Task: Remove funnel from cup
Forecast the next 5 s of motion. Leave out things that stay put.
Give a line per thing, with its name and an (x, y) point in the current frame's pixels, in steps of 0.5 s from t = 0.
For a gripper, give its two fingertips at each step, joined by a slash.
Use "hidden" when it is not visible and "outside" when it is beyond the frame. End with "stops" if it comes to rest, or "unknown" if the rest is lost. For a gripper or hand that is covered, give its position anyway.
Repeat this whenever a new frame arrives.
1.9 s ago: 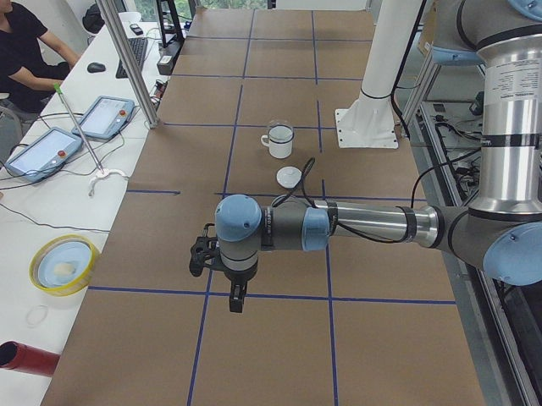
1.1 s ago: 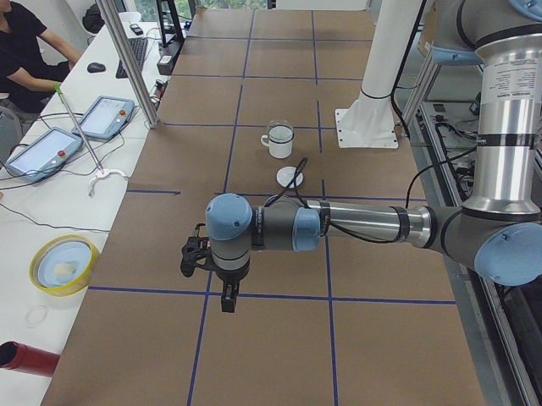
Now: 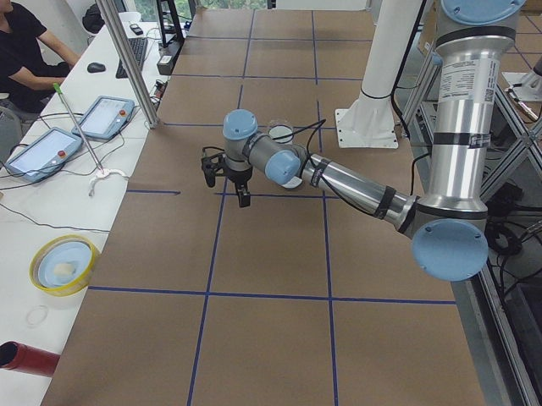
clear glass funnel: (280, 132) (280, 132) (280, 132) (280, 132) (280, 132) (280, 132) (268, 125) (254, 117) (240, 109) (220, 136) (212, 152)
robot's left gripper: (242, 208)/(236, 186) (259, 145)/(246, 130) (271, 129)/(255, 120) (271, 127)/(255, 119) (280, 131)/(266, 124) (277, 128)/(271, 125) (271, 121)/(270, 121) (256, 107)/(255, 106) (229, 101)/(229, 100) (211, 124)/(210, 123) (203, 143)/(203, 142)

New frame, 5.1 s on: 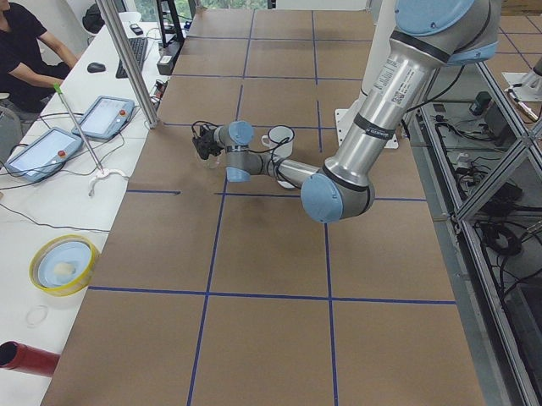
robot's left gripper: (202, 144)/(202, 143) (200, 145)/(199, 144) (205, 147)/(204, 144) (220, 154)/(211, 136) (245, 169)/(234, 151) (274, 171)/(262, 156) (292, 172)/(278, 160) (295, 177)/(281, 164) (300, 177)/(288, 166) stops

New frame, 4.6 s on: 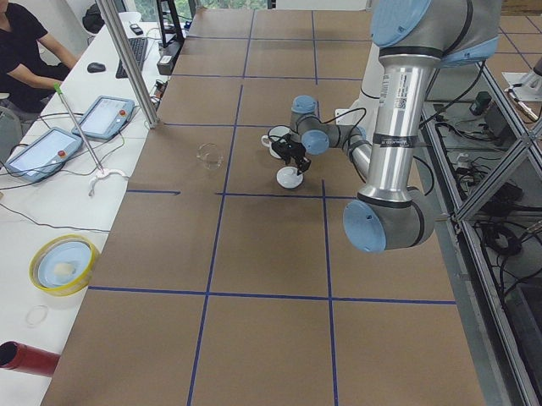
white round lid: (290, 177) (286, 174) (283, 171) (279, 167) (279, 154) (279, 140) (279, 130) stops
robot's left gripper: (298, 175)/(288, 165) (298, 176)/(288, 167) (295, 177)/(288, 170) (283, 165)/(278, 160) (278, 141)/(272, 136) (281, 130)/(275, 126) stops

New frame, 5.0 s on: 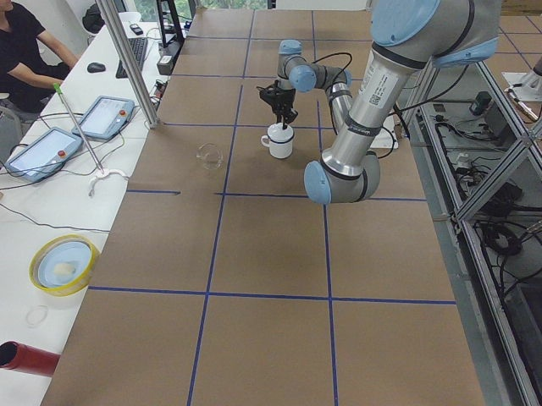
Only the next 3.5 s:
robot's left gripper: (284, 129)/(279, 125) (288, 130)/(276, 121) (278, 129)/(268, 115) (243, 151)/(242, 134) (215, 213)/(223, 190) (218, 273)/(229, 244) (230, 290)/(241, 259) (234, 289)/(244, 258)

